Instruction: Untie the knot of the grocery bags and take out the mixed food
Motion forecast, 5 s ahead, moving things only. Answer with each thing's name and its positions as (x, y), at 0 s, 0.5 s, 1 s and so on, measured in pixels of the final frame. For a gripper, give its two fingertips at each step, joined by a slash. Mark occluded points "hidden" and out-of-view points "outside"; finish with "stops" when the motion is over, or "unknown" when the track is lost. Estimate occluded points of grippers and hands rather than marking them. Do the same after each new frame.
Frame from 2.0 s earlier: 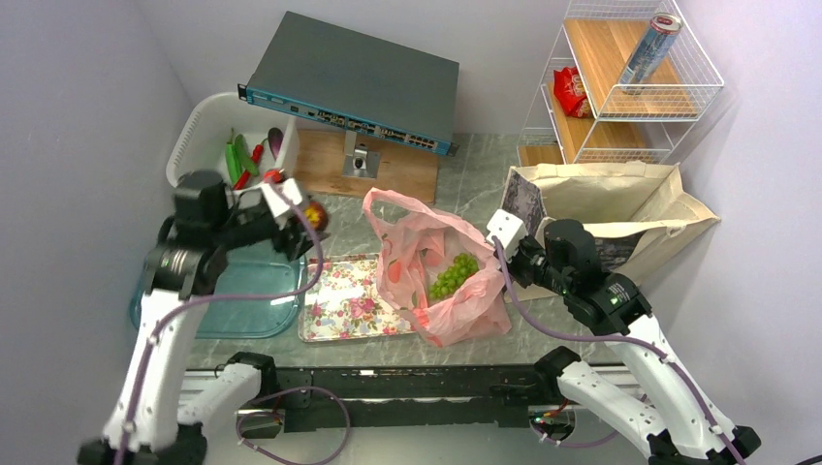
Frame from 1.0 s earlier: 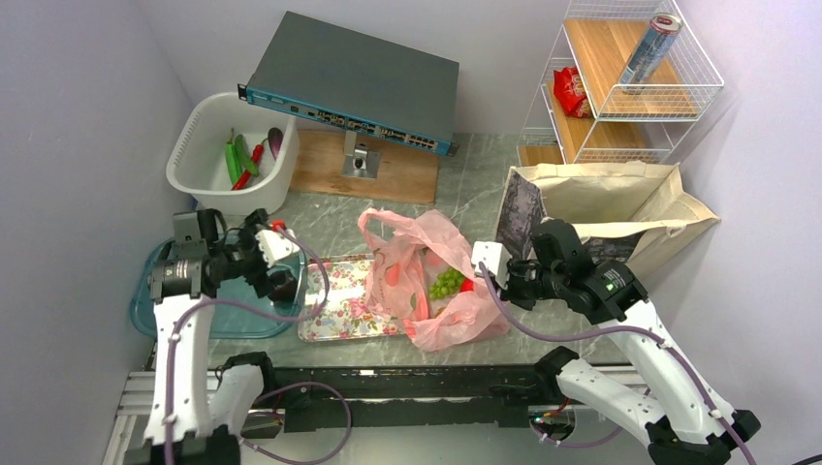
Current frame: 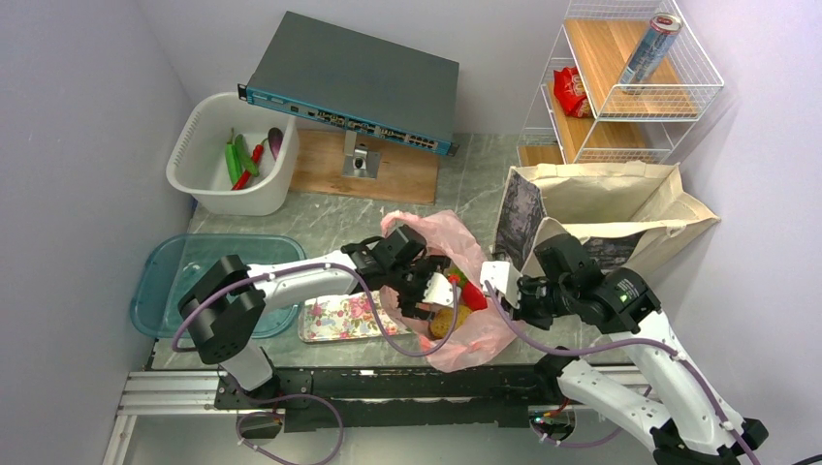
green grapes: (451, 281) hidden hidden (453, 281) (411, 265) (324, 259) (270, 274) (248, 295) (232, 310) hidden hidden
robot's left gripper: (439, 279)/(429, 313) (444, 283)/(435, 316) (440, 289)/(440, 291) (445, 272)/(445, 272) (412, 266)/(412, 266) (313, 243)/(313, 243) (233, 272)/(233, 272) (227, 226)/(254, 257) (401, 262)/(393, 293) (438, 316)/(419, 345) (465, 277)/(456, 309)
robot's right gripper: (510, 315)/(510, 315) (511, 325)/(511, 325) (509, 320)/(509, 320) (507, 312)/(507, 312) (506, 309)/(506, 309) (504, 306)/(504, 306) (497, 291)/(497, 291) (492, 263)/(492, 263) (510, 288)/(510, 288) (535, 316)/(535, 316) (536, 319)/(536, 319)

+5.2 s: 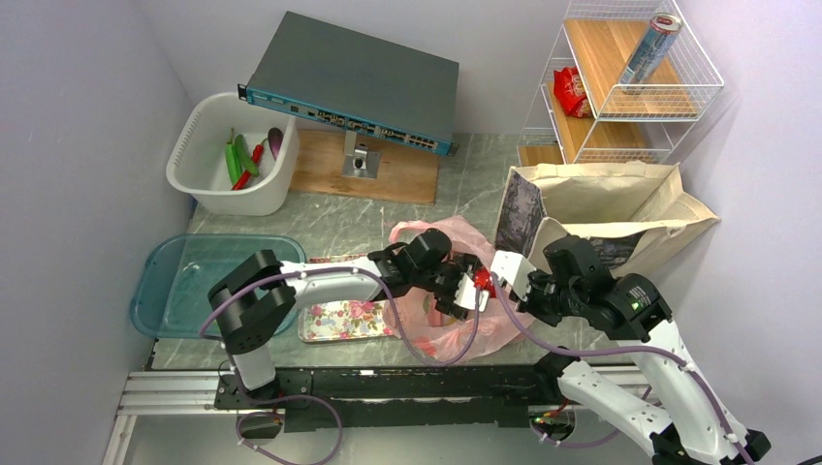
bright red apple: (482, 281) (481, 281) (477, 278) (405, 240) (248, 271) hidden hidden (252, 265) stops
pink plastic bag: (453, 290) (455, 287) (456, 284) (451, 281) (451, 283) (450, 283) (448, 283) (448, 284) (453, 289) (451, 268) (452, 271)
robot's left gripper: (481, 274)/(472, 307) (493, 278)/(482, 309) (472, 278)/(463, 307) (408, 220)/(407, 259) (228, 271)/(252, 291) (209, 243)/(239, 269) (363, 258)/(360, 285) (456, 297)/(450, 322) (469, 305)/(467, 340) (439, 299)/(439, 301) (449, 267)/(450, 280)
robot's right gripper: (524, 305)/(524, 305) (524, 293)/(524, 293) (521, 287)/(521, 287) (499, 271)/(499, 271) (485, 264)/(485, 264) (488, 265)/(488, 265) (497, 273)/(497, 273) (503, 277)/(503, 277) (505, 274)/(505, 274) (506, 274)/(506, 274) (508, 282)/(508, 282)

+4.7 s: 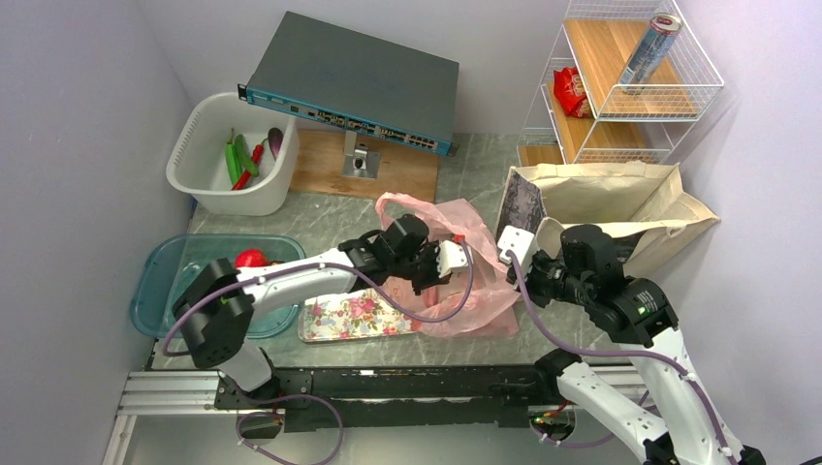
slice of bread: hidden hidden hidden hidden (411, 248) (385, 271) (354, 298) (344, 301) stops
pink plastic bag: (450, 268) (453, 272) (456, 276) (455, 278) (454, 280) (454, 282) (456, 285) (453, 286) (448, 288) (438, 287) (425, 296)
robot's left gripper: (448, 282)/(448, 282) (454, 272)/(455, 297) (460, 297)/(460, 320) (458, 270)/(458, 270) (410, 257)/(410, 257) (316, 265)/(316, 265) (338, 301)/(339, 305) (348, 253)/(358, 289) (367, 182)/(378, 225) (393, 235)/(394, 239) (344, 271)/(344, 271)
robot's right gripper: (507, 279)/(507, 279) (508, 282)/(508, 282) (505, 280)/(505, 280) (511, 284)/(511, 284) (510, 284)/(510, 284) (508, 284)/(508, 284) (528, 297)/(528, 297) (532, 312)/(532, 312) (487, 303)/(492, 273) (495, 287)/(510, 246) (499, 296)/(516, 261)

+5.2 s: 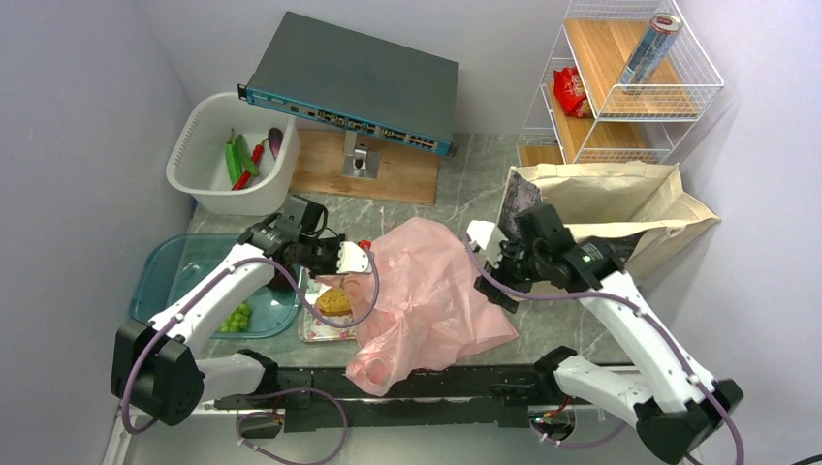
pink plastic bag: (421, 302) (416, 305) (422, 288) (427, 266) (427, 264) (425, 274) (442, 164) (457, 142) (464, 167) (469, 194) (450, 213)
robot's left gripper: (346, 266)/(346, 266) (341, 272)/(341, 272) (323, 253)/(323, 253) (319, 189)/(331, 227) (428, 164)/(427, 210) (453, 220)/(453, 220) (466, 170)/(466, 170) (467, 204)/(467, 204) (457, 212)/(454, 218) (386, 188)/(389, 242) (453, 201)/(450, 254)
robot's right gripper: (490, 300)/(503, 266) (486, 329)/(490, 298) (513, 306)/(513, 306) (514, 252)/(514, 252) (482, 243)/(482, 243) (477, 231)/(488, 205) (441, 221)/(461, 183) (432, 208)/(457, 162) (440, 207)/(440, 207) (450, 220)/(450, 220) (419, 243)/(419, 243)

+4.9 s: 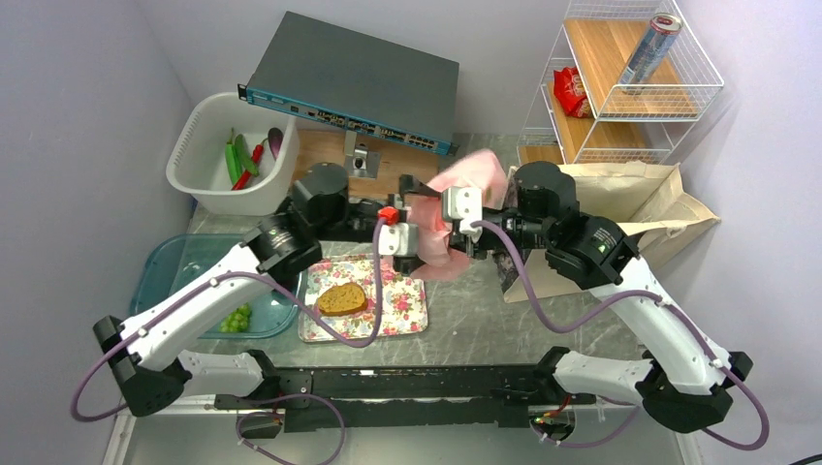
pink plastic bag: (452, 213) (438, 209) (442, 183) (428, 174) (435, 181) (443, 208) (438, 242) (429, 250) (404, 238) (362, 214) (359, 207)
robot's left gripper: (449, 198)/(446, 251) (424, 212)/(425, 218) (428, 190)/(428, 190) (449, 155)/(449, 155) (418, 212)/(417, 218) (352, 159)/(359, 202) (427, 199)/(417, 239) (430, 208)/(427, 248) (388, 218)/(388, 218) (346, 202)/(346, 203) (324, 182)/(348, 211)
robot's right gripper: (423, 239)/(423, 239) (437, 251)/(447, 198) (437, 218)/(463, 169) (395, 204)/(409, 169) (442, 179)/(442, 179) (458, 196)/(458, 196) (424, 229)/(424, 229) (409, 216)/(409, 215) (442, 235)/(460, 191) (497, 223)/(531, 192) (518, 239)/(551, 210)

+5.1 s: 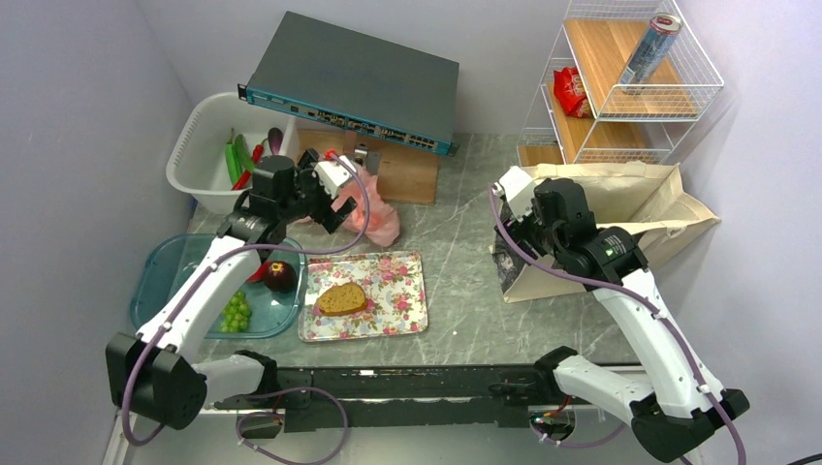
pink plastic bag: (360, 206) (360, 193) (355, 193) (350, 191) (349, 190) stops
beige canvas tote bag: (598, 225) (577, 229) (533, 251) (518, 268) (521, 274) (515, 285) (492, 301) (488, 274) (475, 249) (451, 223) (437, 241)
green bottle: hidden hidden hidden (509, 274) (505, 278) (496, 282) (485, 280) (484, 256) (482, 236) hidden (434, 227)
robot's left gripper: (328, 178)/(352, 208) (373, 164)/(390, 202) (438, 152)/(451, 190) (492, 211)/(501, 245) (488, 231)/(488, 231) (476, 229)/(476, 229) (468, 274)/(468, 274) (478, 190)/(478, 190) (467, 221)/(467, 221) (455, 148)/(455, 148) (424, 214)/(424, 214)
robot's right gripper: (524, 239)/(552, 214) (506, 246)/(508, 244) (478, 285)/(478, 282) (500, 300)/(509, 264) (517, 294)/(532, 265) (532, 323)/(536, 306) (530, 316)/(538, 295) (498, 270)/(502, 261) (494, 267)/(499, 257) (478, 240)/(483, 234) (471, 273)/(472, 267)

